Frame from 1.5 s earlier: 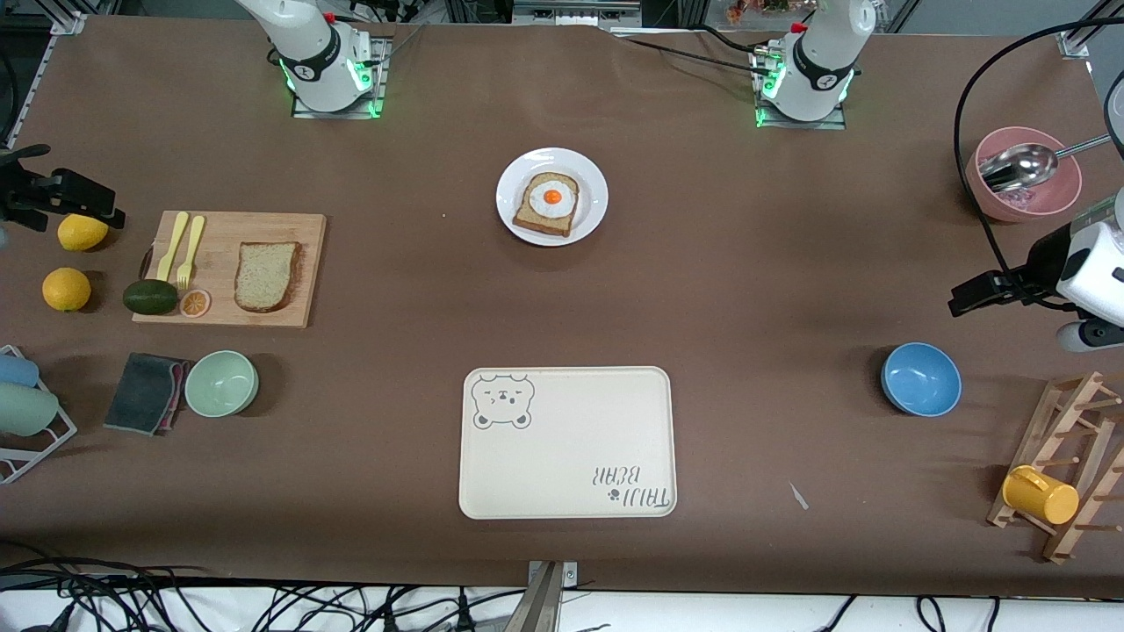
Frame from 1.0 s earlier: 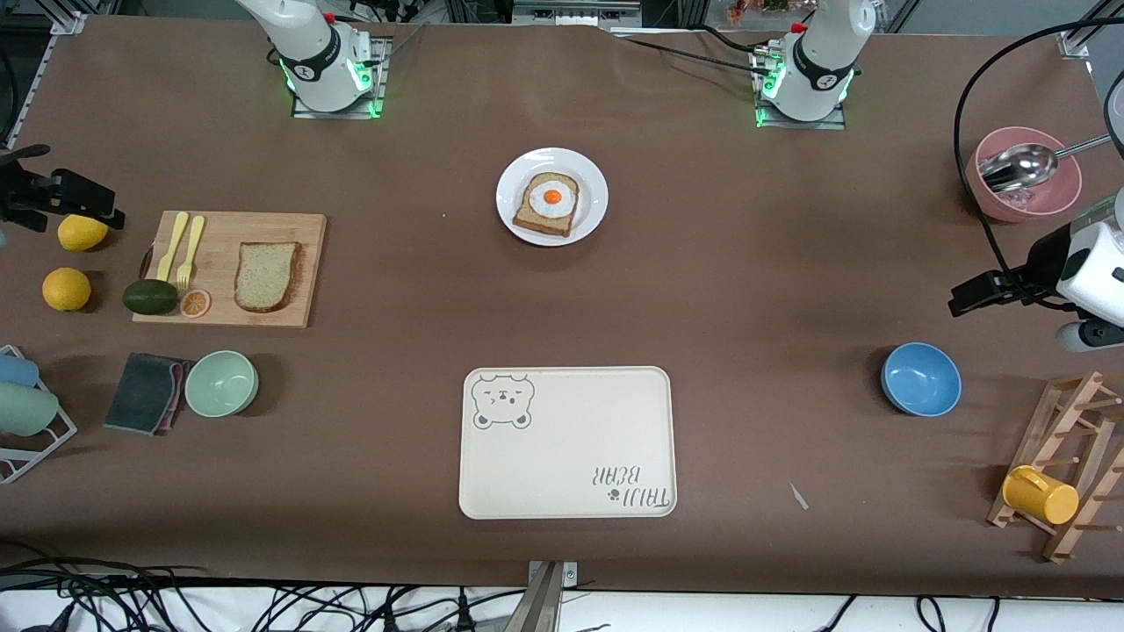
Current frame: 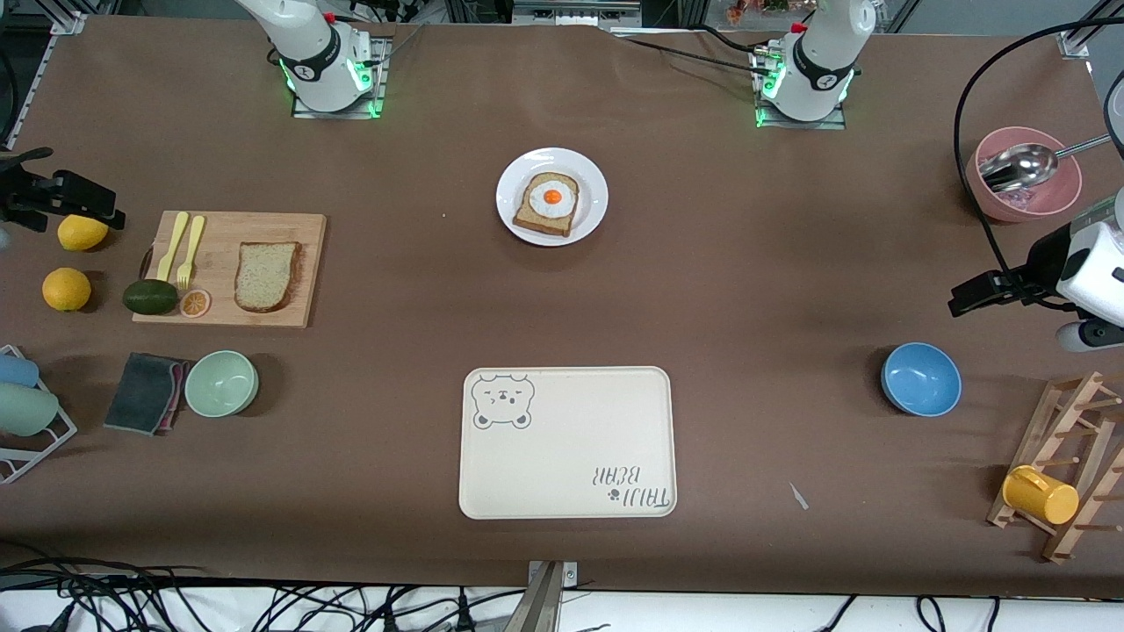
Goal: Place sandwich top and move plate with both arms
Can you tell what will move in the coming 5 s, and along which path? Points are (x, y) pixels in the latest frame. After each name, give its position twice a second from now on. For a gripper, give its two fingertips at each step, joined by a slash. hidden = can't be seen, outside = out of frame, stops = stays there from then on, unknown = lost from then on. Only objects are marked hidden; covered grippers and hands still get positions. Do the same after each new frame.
robot's left gripper: (953, 308)/(1017, 298) (951, 308)/(1016, 298) (952, 303)/(1017, 293) (958, 241)/(1027, 233) (954, 234)/(1024, 226) (948, 236)/(1018, 228) (944, 236)/(1012, 229) (931, 230)/(1000, 222) (925, 226)/(993, 217) stops
robot's right gripper: (48, 224)/(119, 222) (50, 225)/(122, 222) (93, 258)/(158, 255) (152, 282)/(212, 291) (236, 285)/(280, 301) (270, 297)/(304, 312) (272, 297)/(300, 310) (273, 292)/(290, 300) (279, 295)/(283, 297) (302, 277)/(305, 278) (399, 242)/(401, 243)

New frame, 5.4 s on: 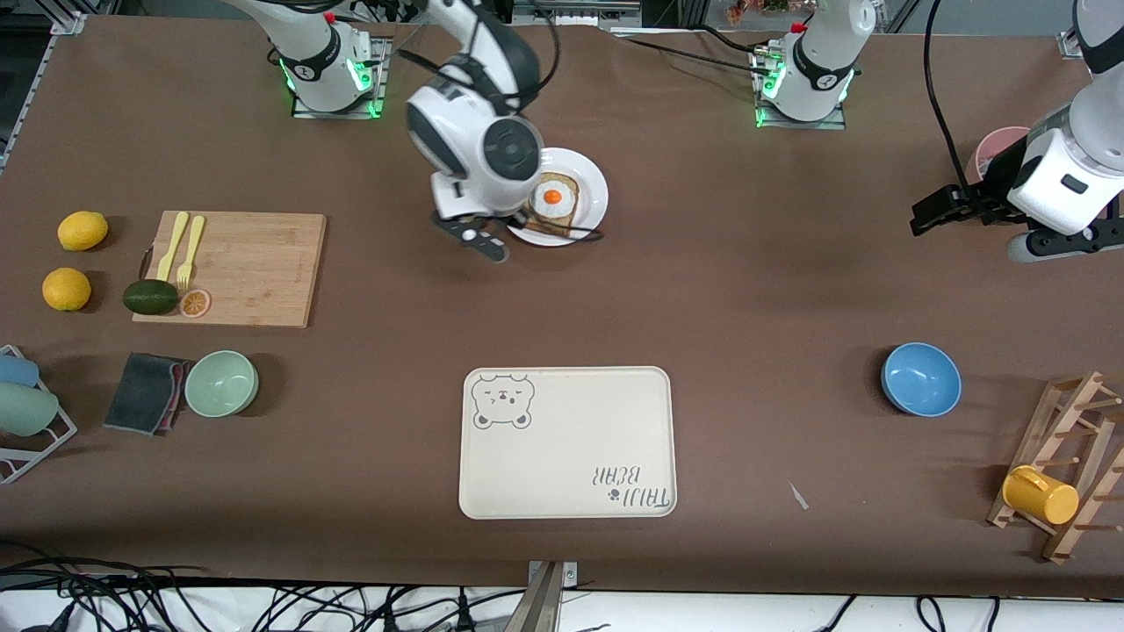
robot's left gripper: (915, 228)/(980, 218) (966, 232)/(1021, 217) (1003, 263)/(1039, 246) (956, 271)/(979, 273) (899, 259)/(918, 268) (867, 259)/(882, 269) (827, 241)/(833, 254) (780, 236)/(783, 254) (728, 245)/(733, 258) (684, 250)/(693, 260) (657, 221)/(666, 238)
robot's right gripper: (484, 213)/(486, 214) (547, 204)/(549, 205) (557, 199)/(559, 201) (548, 205)/(579, 221) (478, 226)/(528, 245) (363, 267)/(421, 272) (242, 279)/(303, 272) (130, 250)/(190, 249) (101, 248)/(163, 248) (62, 233)/(130, 233) (63, 233)/(132, 232)

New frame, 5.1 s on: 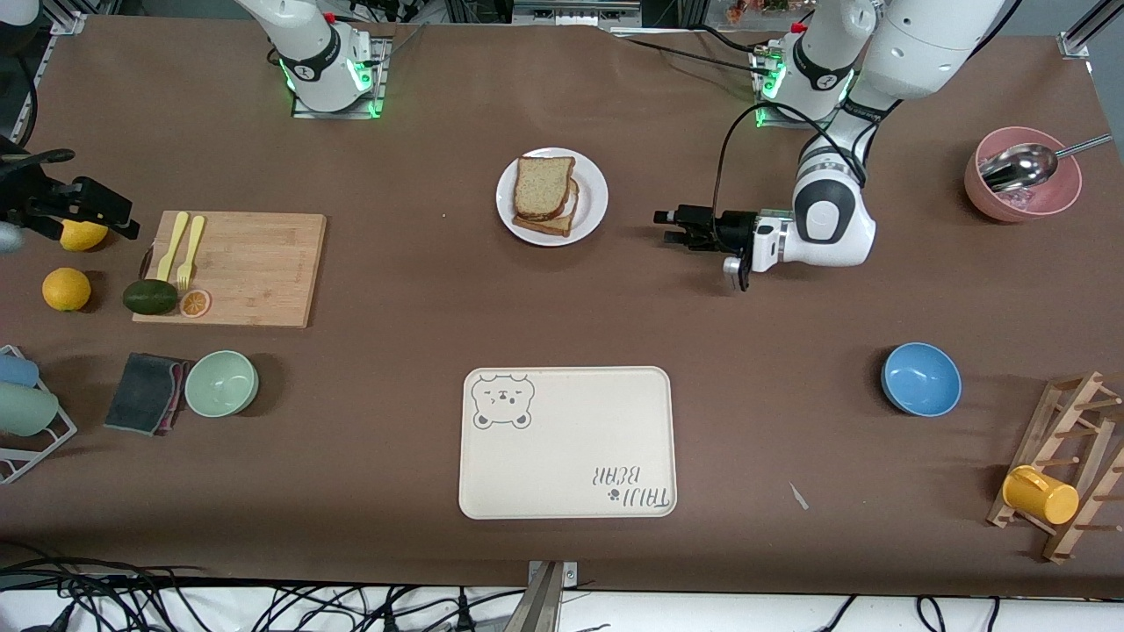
plain bread slice: (544, 186) (544, 186) (544, 186) (544, 186) (544, 186) (544, 186) (544, 186) (544, 186) (544, 188) (543, 197) (545, 212)
bread slice with fried egg: (548, 204) (548, 204) (548, 204) (548, 204) (548, 204) (548, 204) (548, 204) (548, 204) (547, 205) (547, 211) (551, 226)
robot's left gripper: (654, 218)/(663, 236) (624, 221)/(635, 238) (607, 215)/(620, 231) (592, 208)/(607, 224) (587, 200)/(602, 215) (584, 195)/(596, 207) (585, 195)/(596, 206) (587, 196)/(595, 205) (587, 196)/(592, 201) (589, 199)/(590, 200) (594, 215)/(594, 216)

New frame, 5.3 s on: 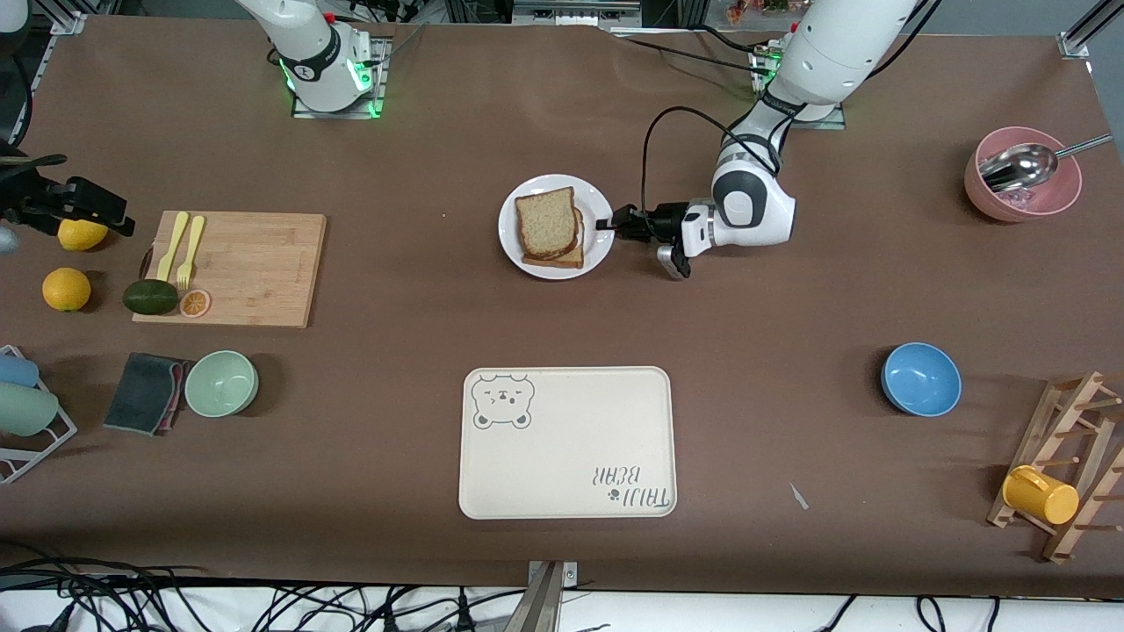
plain bread slice: (546, 221) (552, 248) (560, 275) (571, 307) (583, 344) (593, 379) (598, 409) (600, 436) (596, 444) stops
white plate: (555, 226) (562, 252) (572, 279) (584, 311) (595, 346) (605, 379) (611, 407) (614, 433) (609, 441) stops
bread slice with fried egg: (553, 235) (560, 261) (570, 289) (582, 321) (594, 357) (605, 391) (611, 420) (614, 445) (610, 452) stops
robot's left gripper: (596, 226)/(597, 227) (603, 248)/(604, 249) (615, 273)/(615, 274) (624, 301)/(625, 302) (639, 337)/(640, 337) (648, 368)/(649, 368) (654, 392)/(655, 392) (655, 415)/(656, 415) (651, 426)/(652, 426) (644, 426)/(646, 426) (643, 430)/(658, 428)

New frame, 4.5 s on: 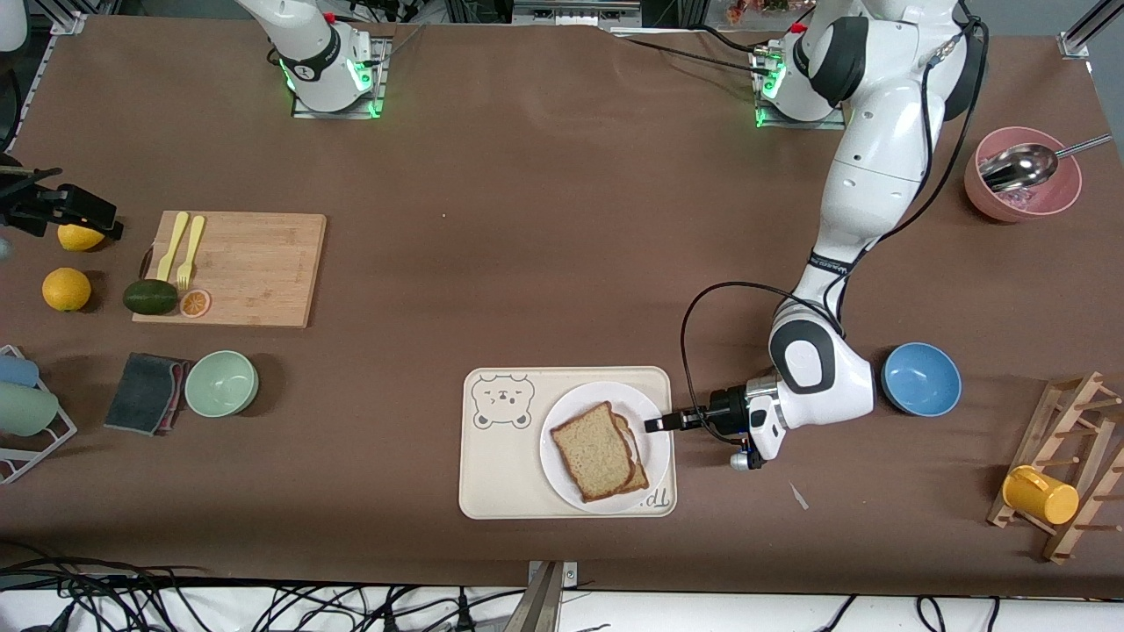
robot's left gripper: (644, 426)/(646, 426) (643, 429)/(657, 427) (659, 433)/(671, 432) (662, 421)/(672, 420) (697, 410)/(714, 412) (734, 396)/(758, 400) (787, 383)/(816, 387) (814, 362)/(848, 365) (824, 359)/(859, 359) (889, 326)/(935, 330) (957, 256)/(1018, 258)

